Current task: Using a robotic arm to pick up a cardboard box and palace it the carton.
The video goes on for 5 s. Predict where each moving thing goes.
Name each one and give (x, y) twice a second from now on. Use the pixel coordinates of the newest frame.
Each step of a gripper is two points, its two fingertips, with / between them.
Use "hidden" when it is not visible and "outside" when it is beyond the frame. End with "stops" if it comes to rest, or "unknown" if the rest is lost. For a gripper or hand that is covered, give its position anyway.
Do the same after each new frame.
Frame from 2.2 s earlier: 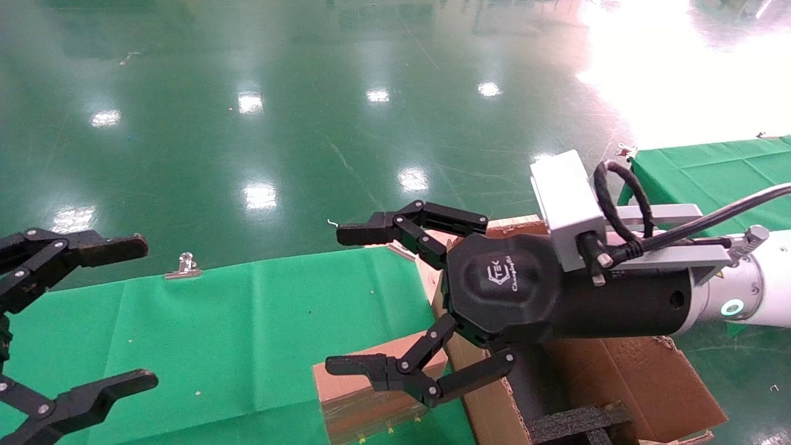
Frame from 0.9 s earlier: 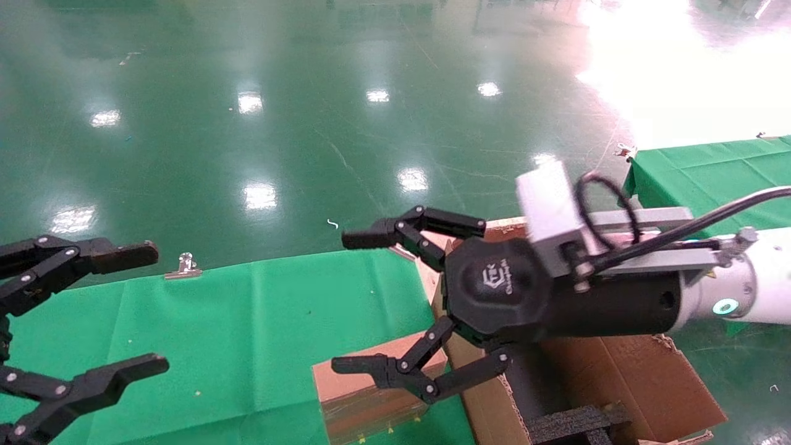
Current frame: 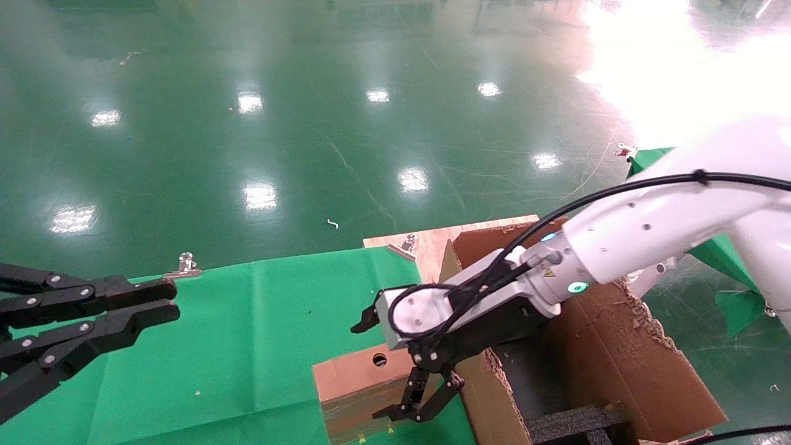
small brown cardboard box: (379, 387) (379, 387) (379, 387) (381, 389) (383, 392) (385, 337) (392, 239) (430, 214) (527, 219) (586, 240) (603, 254)
robot's left gripper: (84, 331)/(81, 305) (84, 321)/(84, 314) (84, 324)/(83, 310) (80, 345)/(76, 293) (65, 378)/(58, 274) (54, 392)/(48, 268) stops
robot's right gripper: (378, 407)/(360, 341) (400, 406)/(373, 349) (408, 401)/(379, 348) (403, 399)/(379, 354) (395, 392)/(381, 366) (388, 330)/(379, 312) (401, 221)/(394, 202) (431, 203)/(424, 183) (544, 199)/(539, 180) (611, 231)/(608, 213) (614, 234)/(611, 217)

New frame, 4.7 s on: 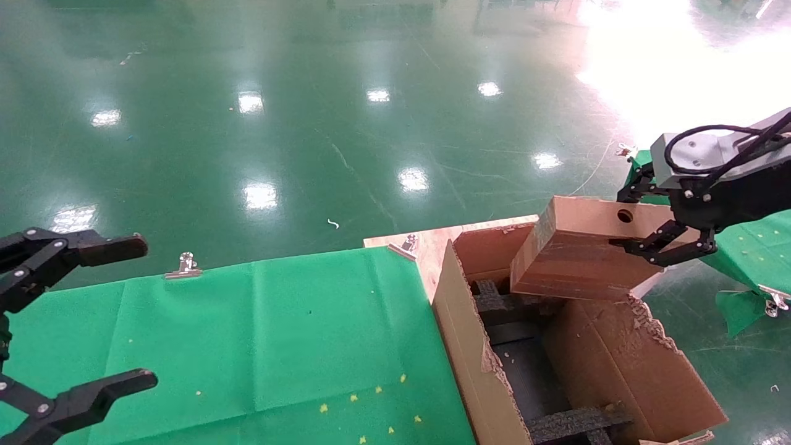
small brown cardboard box: (596, 248) (609, 257) (622, 266) (625, 277) (626, 287) (627, 296) (629, 302) (630, 309) (625, 314) (616, 321) (605, 334)
robot's right gripper: (615, 235)/(612, 217) (615, 235)/(613, 217) (629, 240)/(634, 227) (636, 260)/(647, 253) (636, 261)/(647, 254) (643, 264)/(657, 260) (642, 274)/(656, 270) (633, 283)/(645, 278) (627, 284)/(639, 279) (617, 297)/(629, 293) (606, 317)/(616, 313)

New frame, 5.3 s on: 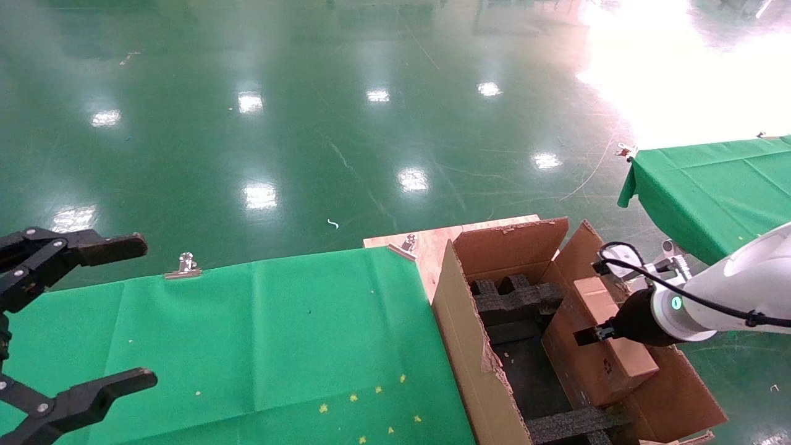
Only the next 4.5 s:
small brown cardboard box: (598, 341) (598, 345) (596, 350) (594, 352) (591, 354) (579, 356) (567, 359) stops
robot's right gripper: (600, 328)/(610, 325) (600, 334)/(610, 331) (599, 343)/(609, 340) (593, 350)/(602, 346) (591, 347)/(605, 342) (584, 335)/(613, 326) (530, 257)/(570, 249) (448, 225)/(490, 220) (426, 237)/(466, 230) (376, 275)/(410, 250)

